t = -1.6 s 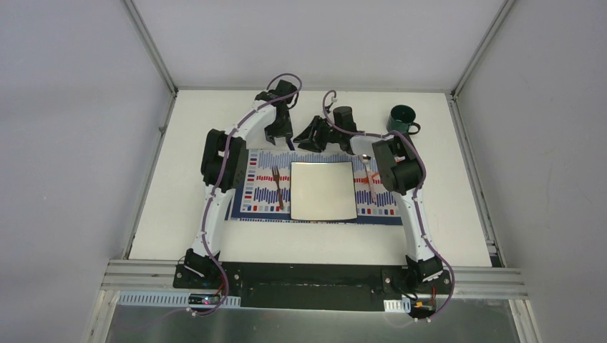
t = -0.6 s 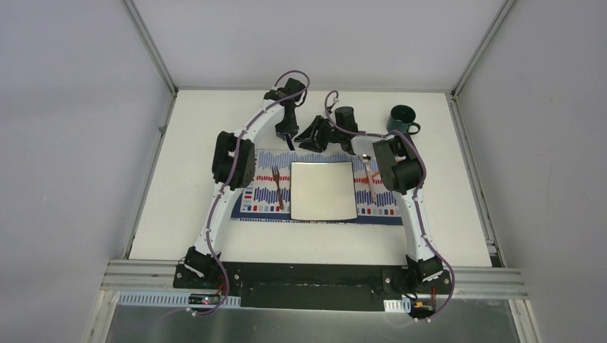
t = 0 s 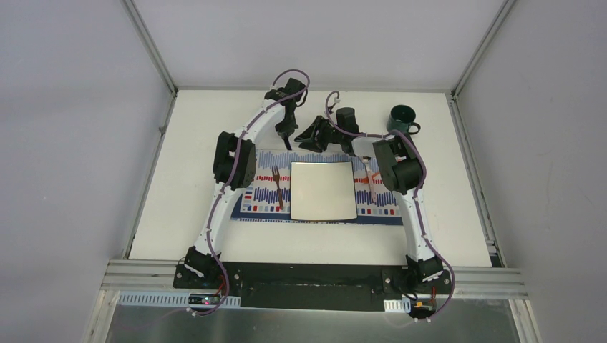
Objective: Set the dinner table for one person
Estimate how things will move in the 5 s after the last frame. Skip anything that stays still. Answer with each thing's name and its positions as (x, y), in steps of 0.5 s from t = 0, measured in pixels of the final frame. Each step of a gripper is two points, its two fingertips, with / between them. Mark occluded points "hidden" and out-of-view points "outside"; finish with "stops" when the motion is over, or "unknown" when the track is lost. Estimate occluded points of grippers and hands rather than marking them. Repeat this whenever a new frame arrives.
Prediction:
dark blue plastic knife: (284, 128) (281, 125) (280, 124) (285, 126) (295, 129) (309, 137) (325, 152) (343, 168) (358, 174) (364, 174) (366, 174)
robot's left gripper: (286, 137)/(286, 136) (281, 131)/(282, 131) (283, 128)/(284, 128) (288, 129)/(288, 129) (299, 134)/(300, 134) (312, 140)/(313, 140) (325, 155)/(326, 155) (339, 165)/(340, 165) (367, 175)/(367, 175) (360, 182)/(360, 182) (328, 167)/(334, 167)
robot's right gripper: (296, 140)/(301, 145) (296, 140)/(301, 145) (296, 140)/(300, 145) (296, 140)/(300, 145) (312, 132)/(315, 139) (333, 124)/(337, 131) (331, 115)/(336, 121) (355, 90)/(363, 94) (363, 106)/(373, 110) (370, 131)/(381, 136) (356, 188)/(368, 191)

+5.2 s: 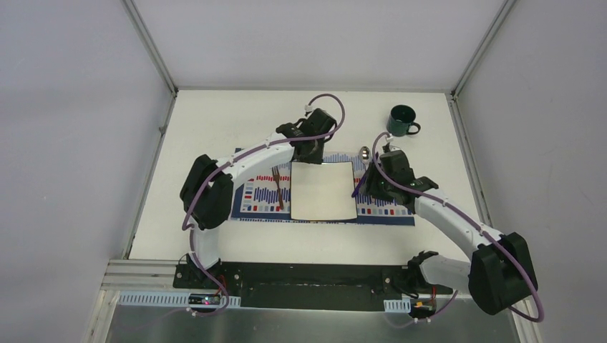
dark blue plastic knife: (366, 174) (366, 174) (366, 174) (366, 174) (369, 176) (375, 185) (378, 190) (384, 187) (390, 183) stops
robot's right gripper: (360, 190)/(372, 193) (355, 186)/(367, 190) (352, 185)/(363, 188) (352, 189)/(359, 191) (355, 191)/(358, 192) (369, 196)/(369, 196) (372, 205)/(372, 205) (381, 188)/(381, 188) (384, 196)/(384, 196) (381, 190)/(395, 194) (368, 171)/(381, 174)

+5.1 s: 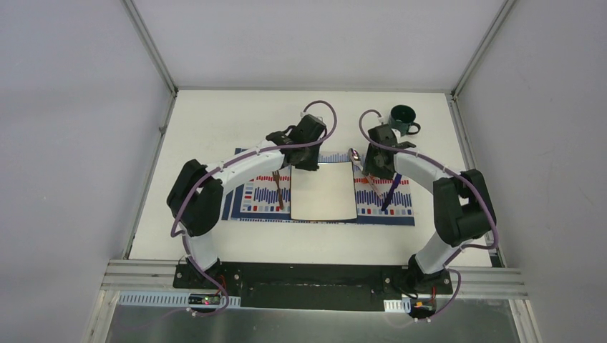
orange plastic fork: (382, 171) (382, 171) (382, 170) (387, 167) (392, 164) (392, 165) (380, 166) (377, 168) (376, 167) (375, 165) (374, 163)
robot's left gripper: (317, 168)/(320, 168) (315, 165)/(318, 165) (315, 165)/(318, 165) (314, 167)/(317, 167) (313, 167)/(316, 167) (312, 165)/(315, 165) (285, 165)/(288, 165) (287, 164)/(289, 164) stops
robot's right gripper: (368, 173)/(380, 177) (375, 171)/(387, 175) (375, 172)/(387, 176) (381, 172)/(381, 172) (385, 165)/(385, 165) (382, 165)/(382, 165) (330, 164)/(332, 164) (373, 175)/(378, 176) (370, 175)/(377, 176) (371, 169)/(378, 171) (370, 168)/(378, 170)

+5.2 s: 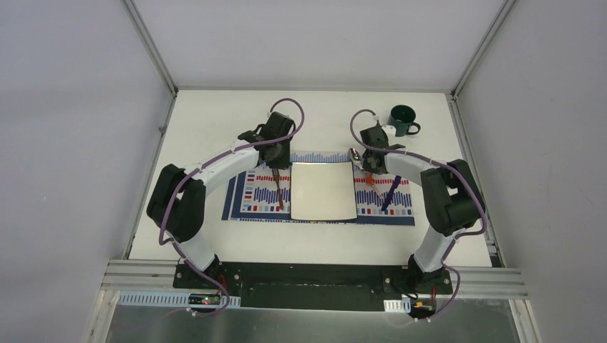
orange plastic fork: (373, 162) (361, 158) (321, 163) (284, 185) (275, 194) (268, 199) (263, 198) (261, 198) (260, 202) stops
robot's left gripper: (291, 167)/(293, 166) (289, 166)/(291, 165) (257, 157)/(259, 156) (250, 156)/(251, 155) (251, 160)/(252, 159) (246, 159)/(248, 158) (249, 163)/(250, 163) (249, 161)/(249, 160) (248, 160)/(250, 159) (252, 156)/(254, 154) (244, 173)/(248, 173)
robot's right gripper: (372, 168)/(374, 168) (366, 164)/(366, 164) (315, 154)/(315, 154) (275, 191)/(275, 191) (268, 205)/(268, 205) (269, 201)/(269, 201) (264, 199)/(264, 199) (262, 202)/(262, 202) (259, 201)/(259, 198) (263, 206)/(266, 190) (278, 184)/(287, 164)

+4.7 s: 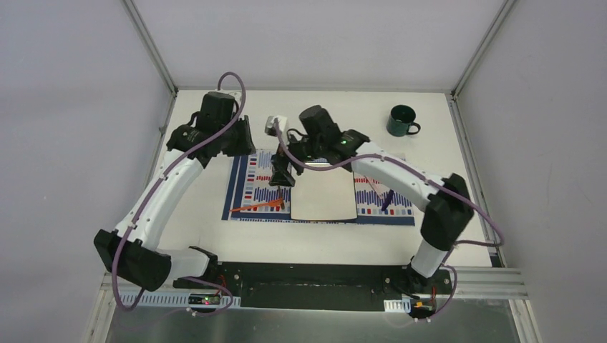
robot's left gripper: (256, 150)/(259, 149) (238, 175)/(243, 176) (280, 175)/(286, 178) (279, 201)/(284, 203) (279, 198)/(284, 200) (278, 200)/(285, 201) (269, 196)/(276, 196) (270, 202)/(279, 203) stops
robot's right gripper: (269, 184)/(276, 163) (289, 195)/(301, 178) (308, 193)/(324, 178) (300, 196)/(318, 186) (300, 195)/(318, 188) (304, 195)/(323, 188) (305, 199)/(323, 191) stops

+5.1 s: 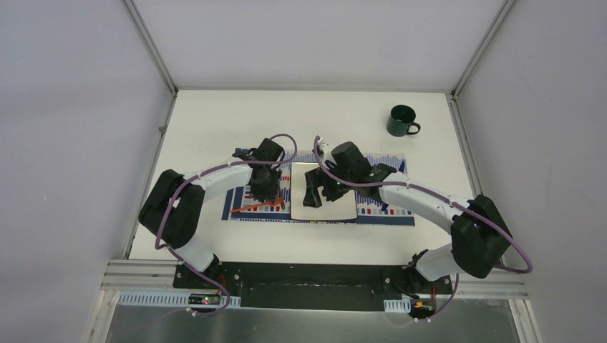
orange plastic fork: (259, 206) (260, 211) (260, 211) (260, 211) (260, 211) (260, 211) (260, 211) (260, 213) (260, 218) (260, 200) (261, 192)
robot's left gripper: (271, 202)/(279, 202) (275, 203)/(277, 203) (274, 200)/(275, 200) (273, 201)/(278, 201) (268, 210)/(274, 209) (265, 206)/(281, 204) (264, 209)/(279, 207) (267, 211)/(274, 210) (268, 212)/(269, 212) (269, 186)/(270, 186) (268, 182)/(269, 182)

